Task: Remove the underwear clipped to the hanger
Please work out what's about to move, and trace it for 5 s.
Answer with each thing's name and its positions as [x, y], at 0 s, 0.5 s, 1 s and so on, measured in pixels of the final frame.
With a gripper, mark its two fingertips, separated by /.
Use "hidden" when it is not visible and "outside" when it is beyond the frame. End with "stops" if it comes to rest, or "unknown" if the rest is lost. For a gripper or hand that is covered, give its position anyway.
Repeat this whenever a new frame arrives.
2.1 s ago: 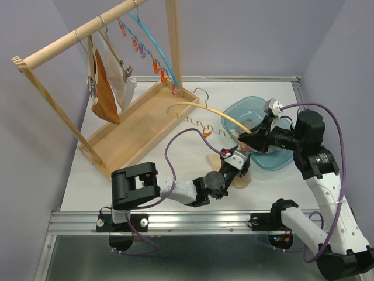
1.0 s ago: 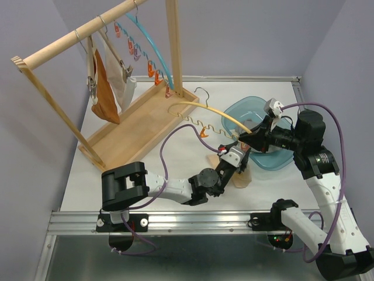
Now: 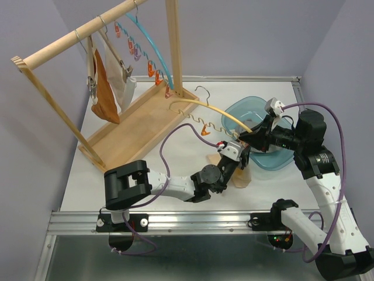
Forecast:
yellow curved clip hanger: [210, 115] [212, 114] [213, 112] [215, 95] [216, 59] [209, 42] [204, 46] [200, 50] [183, 37] [168, 27] [167, 25]
robot's left gripper: [241, 137]/[251, 142] [244, 137]/[247, 139] [236, 137]/[250, 144] [219, 145]/[233, 158] [190, 157]/[203, 170] [183, 165]/[195, 179] stops
robot's right gripper: [239, 136]/[240, 134] [239, 135]/[240, 133] [240, 135]/[241, 133] [242, 128]/[244, 126] [238, 81]/[240, 80] [220, 63]/[221, 61] [233, 64]/[234, 62] [222, 76]/[224, 74] [200, 57]/[201, 56] [185, 48]/[186, 47] [184, 44]/[185, 43]

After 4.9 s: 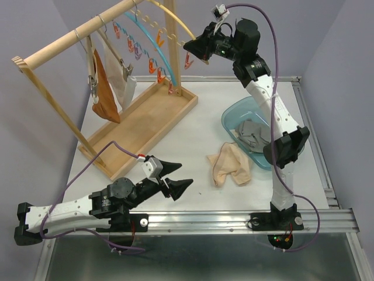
yellow curved clip hanger: [167, 25] [165, 28] [164, 31] stops
beige underwear: [230, 164] [230, 164] [230, 164] [230, 164] [230, 164] [230, 164] [230, 164] [232, 167] [233, 167] [247, 148] [263, 128]
robot's left gripper: [182, 165]/[193, 179] [183, 165]/[193, 180] [175, 162]/[188, 175] [171, 147]/[188, 159] [157, 136]/[175, 144] [151, 135]/[169, 142] stops
robot's right gripper: [184, 44]/[185, 43] [181, 46]/[183, 45] [183, 51]/[193, 41] [213, 91]/[227, 68] [226, 167]/[227, 147] [227, 174]/[227, 155] [226, 178]/[225, 158] [225, 179]/[224, 162] [224, 167]/[224, 167] [243, 128]/[244, 127] [266, 107]/[267, 107]

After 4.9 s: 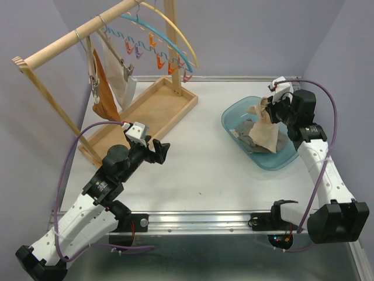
beige underwear: [264, 127] [256, 133] [254, 135] stops
robot's left gripper: [151, 136]/[169, 143] [150, 136]/[168, 143] [152, 136]/[170, 145] [151, 134]/[169, 142] [148, 116]/[164, 125] [148, 98]/[163, 107] [122, 68]/[145, 74] [92, 60]/[122, 56] [92, 68]/[122, 61] [86, 75]/[113, 62] [83, 70]/[108, 57]
robot's right gripper: [266, 108]/[267, 107] [258, 114]/[268, 110] [245, 125]/[260, 111] [236, 143]/[244, 128] stops

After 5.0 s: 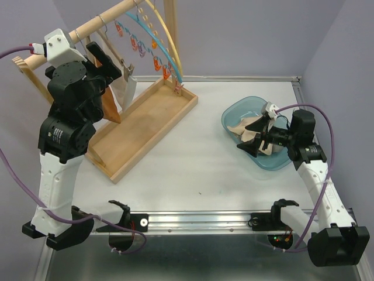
wooden clip hanger: [91, 64] [91, 63] [91, 60] [91, 59] [91, 61] [90, 62] [91, 59] [93, 55] [93, 55] [83, 54] [84, 66]
orange-brown underwear: [104, 92] [105, 89] [105, 86] [105, 85] [105, 89] [104, 88] [104, 83] [106, 77] [107, 76] [100, 78] [103, 87]
robot's left gripper: [83, 70]/[108, 57] [86, 68]/[106, 57] [91, 73]/[107, 64] [91, 71]/[105, 63] [84, 64]/[101, 54] [87, 61]/[100, 54] [91, 59]/[94, 57] [93, 63]/[99, 60] [95, 61]/[98, 60] [84, 63]/[87, 61] [86, 77]/[89, 76]

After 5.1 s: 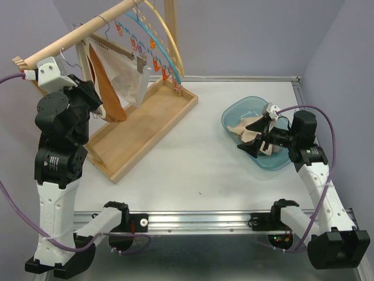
wooden clip hanger: [85, 69] [91, 98] [113, 127] [153, 137] [168, 142] [174, 142] [185, 147] [193, 151] [194, 152] [195, 154] [198, 158]
orange-brown underwear: [105, 90] [111, 111] [132, 132] [168, 150] [181, 154] [184, 154] [192, 163] [197, 170] [196, 170] [196, 172] [198, 175]
robot's left gripper: [88, 82]/[91, 81] [94, 108]/[97, 107] [111, 140]/[113, 140] [143, 151]/[145, 152] [156, 148]/[158, 150] [160, 150]/[161, 151] [178, 156]/[179, 158] [183, 156]/[185, 157] [184, 155]/[185, 157] [186, 158]/[188, 159] [189, 161]/[190, 163]
robot's right gripper: [237, 145]/[245, 127] [237, 145]/[245, 128] [237, 145]/[245, 127] [238, 144]/[247, 126] [239, 146]/[248, 127] [239, 147]/[248, 128] [239, 149]/[247, 130] [239, 152]/[246, 133] [238, 158]/[243, 139] [228, 166]/[227, 146] [225, 163]/[223, 141]

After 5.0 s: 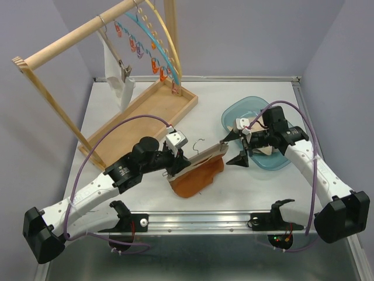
wooden clip hanger: [198, 158] [199, 159] [199, 160] [199, 162] [199, 162] [200, 161] [201, 159] [202, 160] [203, 162] stops
orange-brown underwear: [198, 175] [198, 176] [198, 177] [196, 179] [196, 179] [195, 180] stops
robot's left gripper: [189, 161]/[190, 163] [191, 162]/[192, 164] [191, 163]/[192, 165] [191, 164]/[192, 166] [190, 164]/[192, 166] [190, 164]/[191, 166] [191, 163]/[192, 165] [193, 163]/[194, 165] [199, 164]/[200, 166] [200, 165]/[201, 167] [190, 150]/[198, 168]
robot's right gripper: [225, 163]/[223, 141] [224, 159]/[220, 139] [225, 157]/[223, 144] [224, 154]/[223, 148] [225, 157]/[223, 145] [225, 153]/[224, 148] [226, 150]/[225, 145] [226, 154]/[223, 138] [218, 165]/[212, 149] [213, 165]/[212, 162] [216, 167]/[215, 164]

